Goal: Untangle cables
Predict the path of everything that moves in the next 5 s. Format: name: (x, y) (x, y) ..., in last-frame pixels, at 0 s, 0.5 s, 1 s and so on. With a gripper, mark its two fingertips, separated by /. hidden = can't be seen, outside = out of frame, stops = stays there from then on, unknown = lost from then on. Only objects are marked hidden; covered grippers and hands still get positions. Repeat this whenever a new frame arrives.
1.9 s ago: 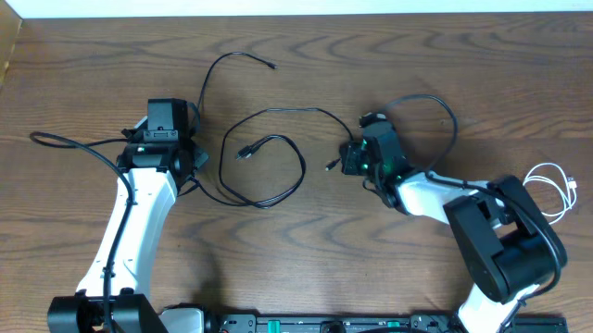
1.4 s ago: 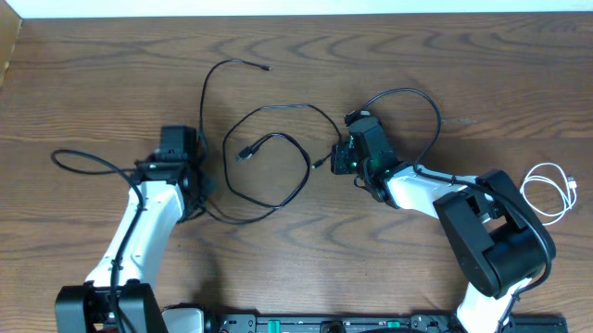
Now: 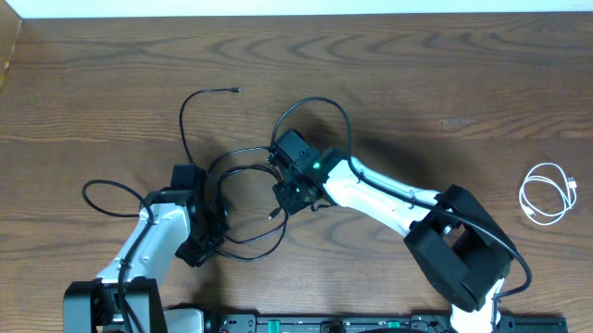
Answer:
robot's left gripper: (215, 250)/(216, 248) (215, 249)/(216, 248) (208, 233)/(210, 232) (203, 228)/(205, 227) (199, 225)/(201, 224) (200, 230)/(202, 229) stops
robot's right gripper: (287, 200)/(287, 200) (277, 187)/(282, 183) (278, 186)/(283, 182) (277, 186)/(284, 180) (276, 185)/(285, 179) (276, 185)/(285, 178) (275, 186)/(285, 178) (281, 188)/(283, 187) (287, 183)/(291, 180) (289, 181)/(290, 180) (294, 183)/(294, 183)

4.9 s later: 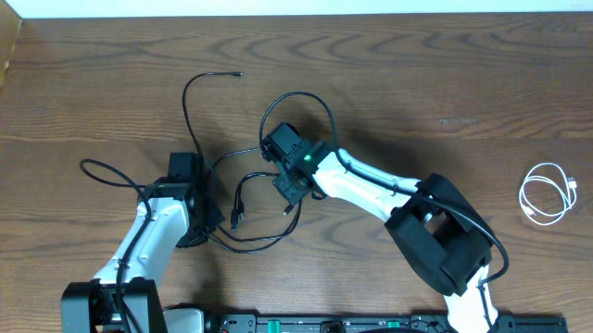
long black USB cable: (233, 179) (233, 179) (233, 179) (233, 179) (233, 179) (233, 179) (235, 180) (236, 178) (241, 172) (248, 166) (252, 165)
robot's left gripper: (202, 229)/(204, 228) (202, 228)/(204, 227) (202, 227)/(204, 226) (202, 227)/(204, 226) (202, 227)/(204, 226) (202, 227)/(204, 226) (206, 240)/(207, 239) (210, 222)/(212, 222) (233, 208)/(234, 207) (241, 202)/(242, 201) (245, 194)/(246, 193)
robot's right gripper: (292, 183)/(292, 183) (287, 179)/(301, 168) (276, 188)/(293, 172) (267, 192)/(282, 177) (267, 200)/(283, 184) (271, 196)/(277, 190) (272, 196)/(276, 191) (256, 228)/(268, 206) (248, 243)/(255, 216) (245, 234)/(253, 211) (250, 218)/(260, 196)

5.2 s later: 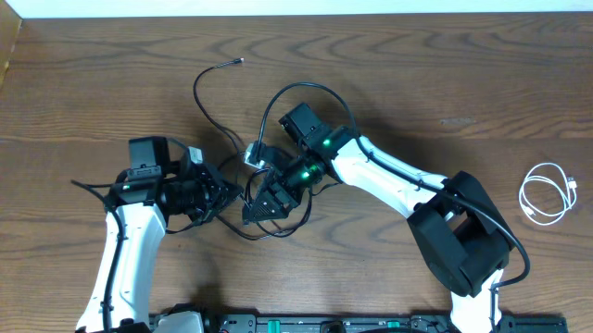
long black USB cable: (251, 164) (252, 163) (253, 163) (247, 166) (242, 170) (240, 158) stops
short black USB cable: (264, 193) (265, 193) (265, 192) (265, 192) (267, 191) (275, 190) stops
robot's left gripper: (241, 190)/(242, 188) (247, 187)/(248, 186) (247, 187)/(248, 186) (227, 201)/(238, 187) (213, 215)/(230, 196) (207, 220)/(231, 197) (214, 231)/(232, 212) (223, 226)/(224, 225) (229, 216)/(230, 215) (232, 213)/(233, 212) (240, 209)/(241, 208)
robot's right gripper: (250, 218)/(258, 198) (242, 221)/(248, 208) (245, 214)/(246, 213) (249, 210)/(249, 210) (256, 205)/(256, 205) (268, 194)/(268, 194) stops

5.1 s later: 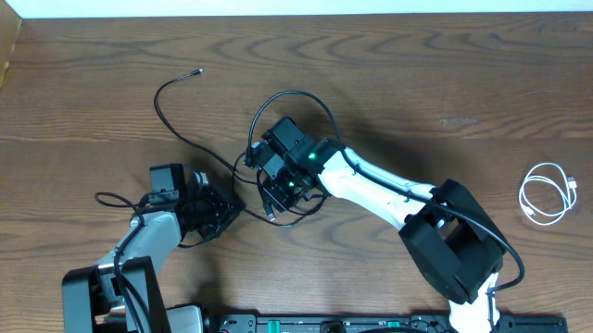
long black USB cable: (240, 158) (240, 158) (240, 158) (240, 156) (241, 148) (242, 139) (265, 134) (281, 136) (277, 139) (270, 139) (264, 141)
short black USB cable: (277, 188) (276, 188) (273, 186) (266, 185) (253, 182) (240, 180) (234, 180) (232, 180) stops
robot's left gripper: (243, 207)/(244, 206) (241, 210)/(242, 209) (232, 212)/(233, 210) (225, 213)/(226, 212) (205, 217)/(206, 216) (187, 221)/(188, 219) (179, 225)/(180, 222) stops
robot's right gripper: (266, 197)/(266, 197) (266, 197)/(266, 197) (266, 197)/(266, 197) (271, 194)/(271, 194) (294, 179)/(294, 179) (321, 163)/(321, 163) (367, 147)/(368, 147) (379, 144)/(382, 143) (359, 148)/(374, 145) (346, 151)/(386, 142) (330, 162)/(365, 149)

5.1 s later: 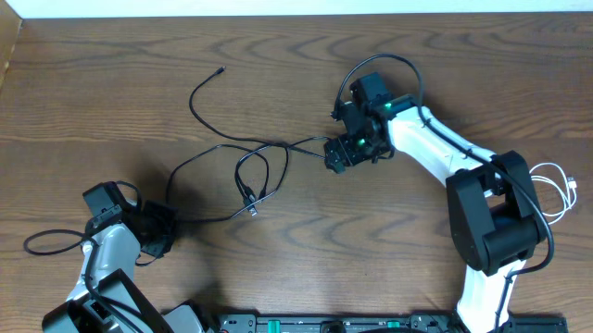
long black USB cable: (262, 142) (260, 143) (255, 154) (252, 162) stops
robot's left gripper: (179, 225)/(180, 222) (179, 225)/(180, 222) (179, 225)/(180, 222) (179, 225)/(180, 222) (178, 226)/(181, 219) (184, 222)/(191, 213) (237, 197)/(252, 189) (256, 184)/(273, 178) (271, 177)/(289, 172) (279, 185)/(295, 181) (283, 185)/(290, 183)
robot's right gripper: (327, 163)/(361, 150) (327, 157)/(351, 148) (320, 157)/(336, 149) (300, 171)/(300, 170) (297, 176)/(297, 176) (301, 171)/(306, 167) (318, 162)/(331, 156) (328, 156)/(343, 151) (328, 156)/(343, 151) (328, 156)/(343, 151) (321, 159)/(337, 153)

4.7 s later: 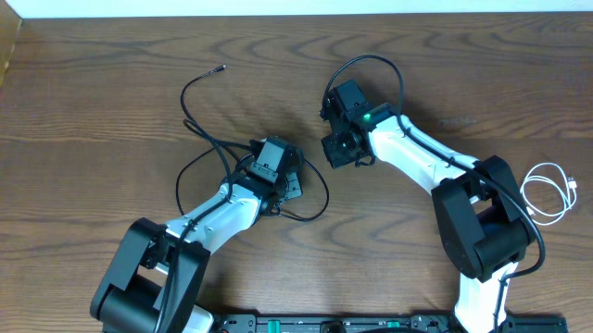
long black USB cable: (252, 162) (246, 163) (237, 164) (234, 166) (232, 167) (232, 169) (232, 169) (225, 169) (218, 169) (211, 168) (207, 167)
short black USB cable: (233, 184) (233, 184) (231, 186) (232, 189) (233, 191) (234, 193) (234, 193) (245, 194) (258, 194) (267, 193) (265, 188)
robot's left gripper: (279, 185)/(296, 181) (285, 185)/(287, 185) (271, 180)/(272, 180) (268, 187)/(270, 187) (281, 185)/(282, 185) (281, 187)/(283, 186) (281, 190)/(283, 189) (265, 196)/(267, 195) (237, 199)/(239, 199) (210, 181)/(212, 180) (190, 193)/(191, 192)
robot's right gripper: (328, 156)/(343, 151) (319, 160)/(336, 153) (297, 175)/(317, 161) (287, 183)/(299, 170) (285, 180)/(295, 169) (278, 188)/(286, 177) (281, 186)/(281, 186) (296, 177)/(296, 177) (314, 166)/(314, 166) (316, 165)/(316, 165) (320, 163)/(320, 163)

